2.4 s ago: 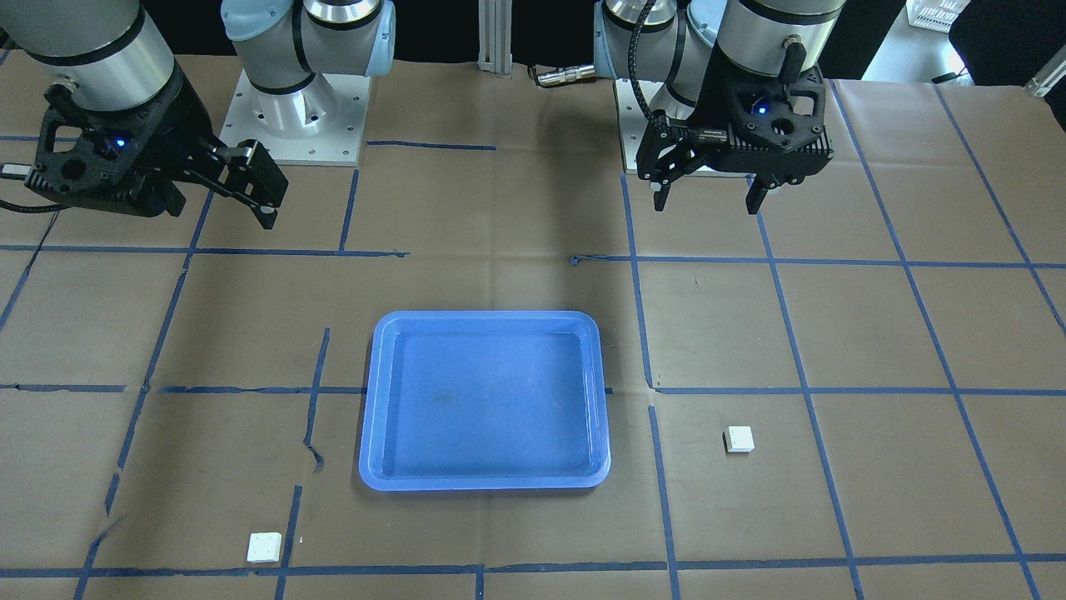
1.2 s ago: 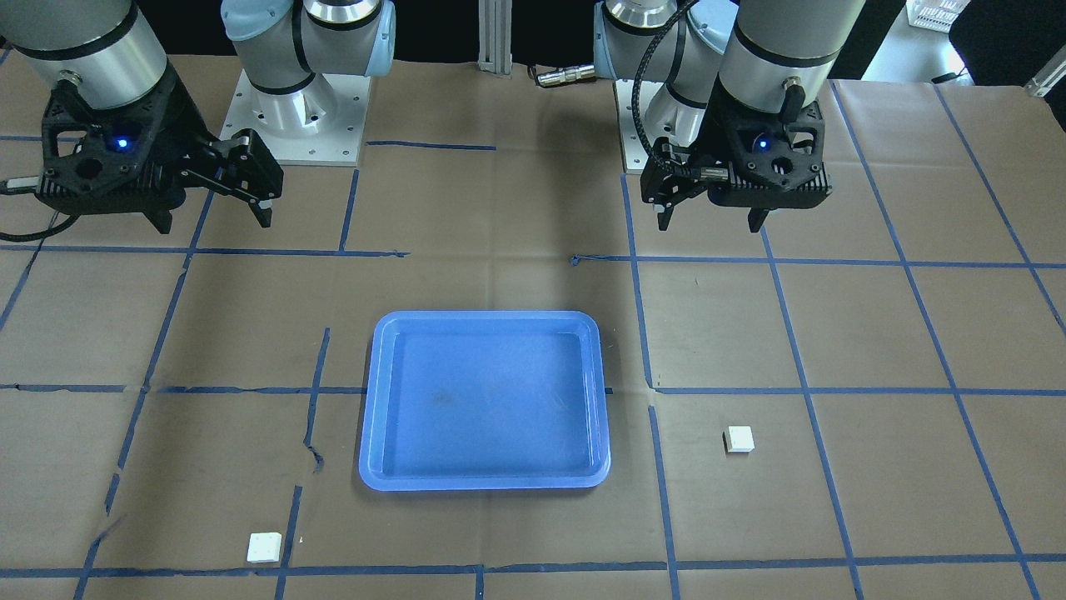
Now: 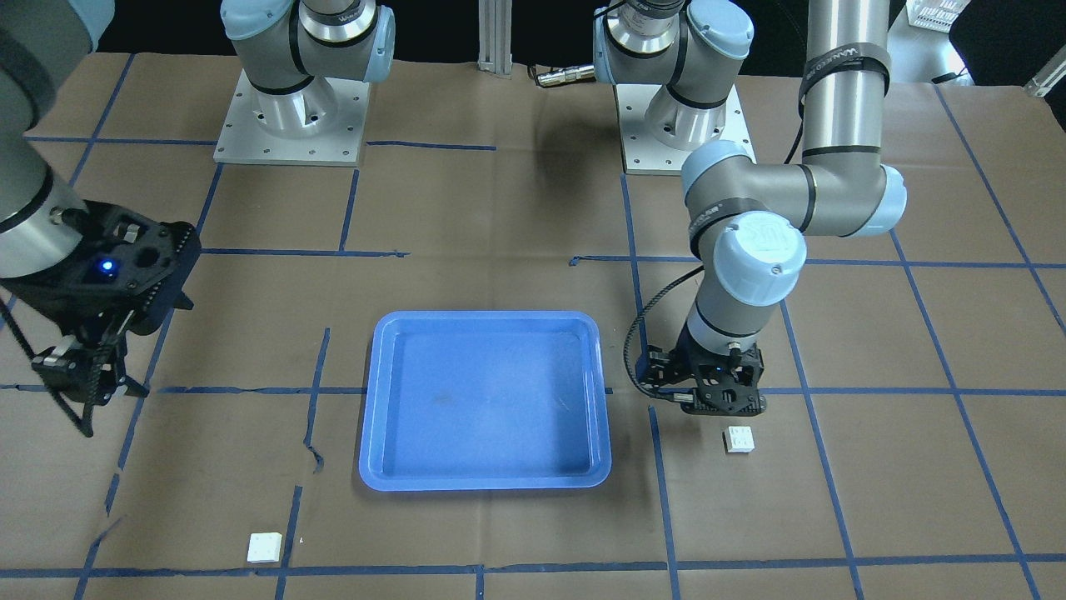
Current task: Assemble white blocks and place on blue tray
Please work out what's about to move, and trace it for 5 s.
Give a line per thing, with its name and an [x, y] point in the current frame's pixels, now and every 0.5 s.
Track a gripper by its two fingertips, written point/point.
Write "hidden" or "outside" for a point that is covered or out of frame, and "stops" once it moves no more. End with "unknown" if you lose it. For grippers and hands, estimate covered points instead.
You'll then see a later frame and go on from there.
white block: [739, 438] [739, 438] [739, 438] [740, 439] [741, 439] [731, 437] [644, 417] [559, 398] [540, 390] stops
robot's left gripper: [717, 392]/[655, 390] [782, 408]/[720, 406] [780, 428]/[720, 426] [766, 435]/[713, 431] [752, 437]/[723, 434] [745, 439]/[721, 434] [642, 427]/[623, 411] [567, 407]/[559, 386] [543, 397]/[537, 376] stops
robot's right gripper: [187, 309]/[143, 387] [138, 417]/[106, 512] [183, 482]/[164, 577] [207, 493]/[193, 580] [236, 494]/[225, 574] [247, 511]/[234, 588] [260, 514]/[249, 588] [265, 514]/[255, 583] [268, 526]/[262, 569] [267, 534]/[264, 562] [256, 537]/[250, 567]

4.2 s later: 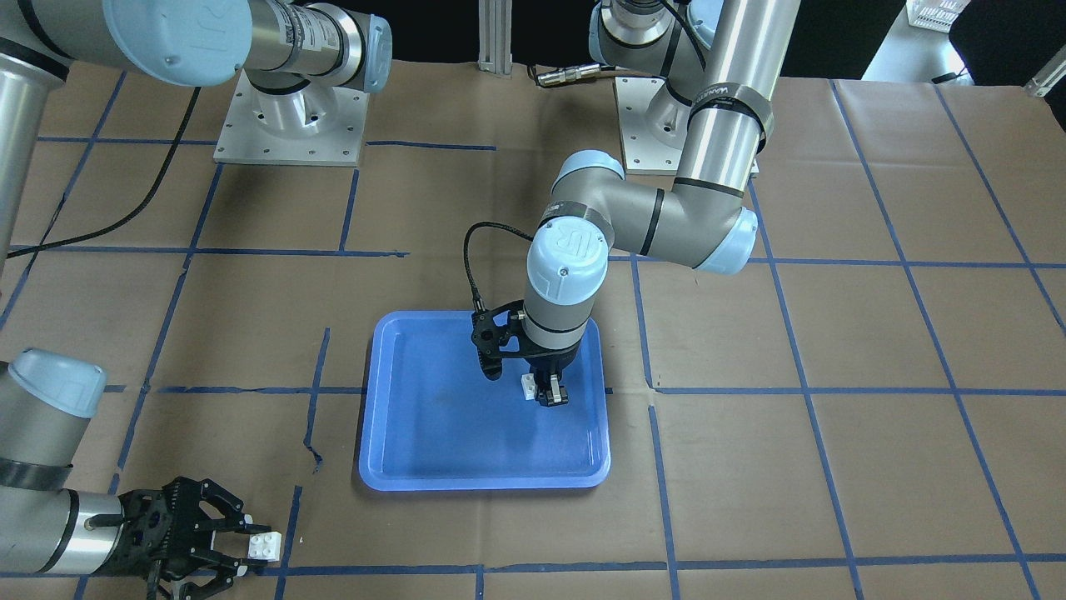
white block: [265, 547] [253, 545] [242, 544] [245, 520] [286, 480] [352, 440] [404, 413] [436, 402] [469, 390] [493, 382] [499, 384]
robot's left gripper: [541, 396]/[536, 375] [539, 399]/[534, 379] [537, 403]/[530, 375] [529, 406]/[521, 364] [533, 371]/[521, 319] [605, 315]/[566, 260] [695, 279]/[623, 248] [726, 255]/[647, 241] [737, 256]/[657, 244] stops
robot's right gripper: [268, 530]/[264, 565] [265, 535]/[262, 564] [249, 535]/[242, 565] [249, 509]/[240, 540] [271, 462]/[263, 491] [334, 418]/[328, 445] [441, 392]/[436, 415] [487, 365]/[484, 385] [493, 369]/[490, 390] [496, 374]/[493, 395] [506, 377]/[503, 397]

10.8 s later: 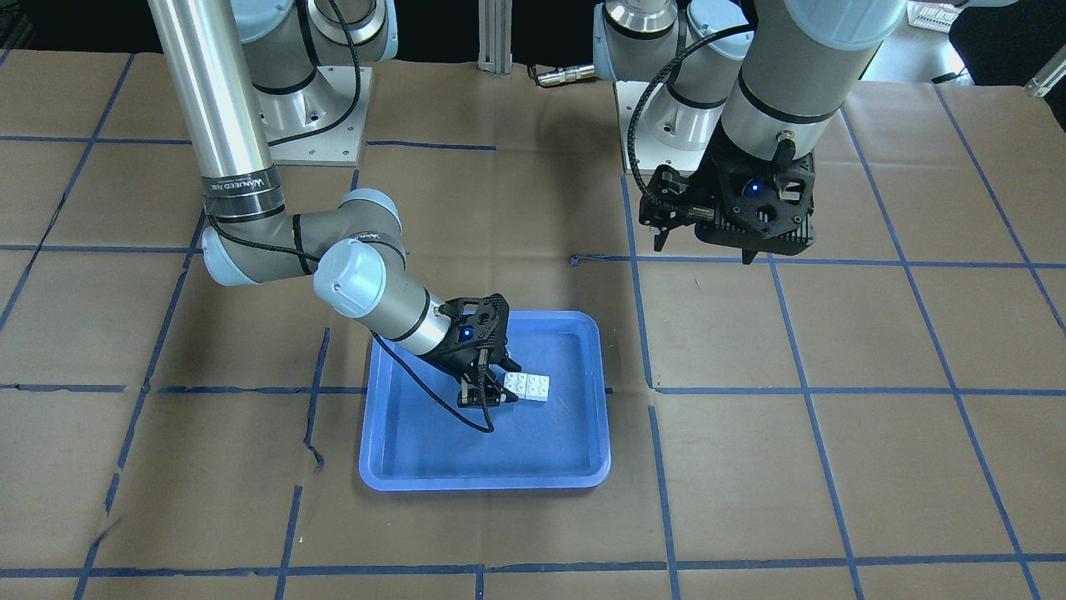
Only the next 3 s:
robot's left gripper: [740, 257]/[661, 245] [741, 257]/[661, 245] [749, 247]/[666, 235] [752, 211]/[667, 199] [733, 182]/[649, 167] [727, 178]/[644, 163] [735, 170]/[650, 163]
robot's right gripper: [518, 373]/[515, 398] [517, 365]/[512, 404] [501, 366]/[490, 421] [441, 354]/[407, 411] [361, 332]/[290, 367] [314, 268]/[229, 273] [283, 220]/[196, 218]

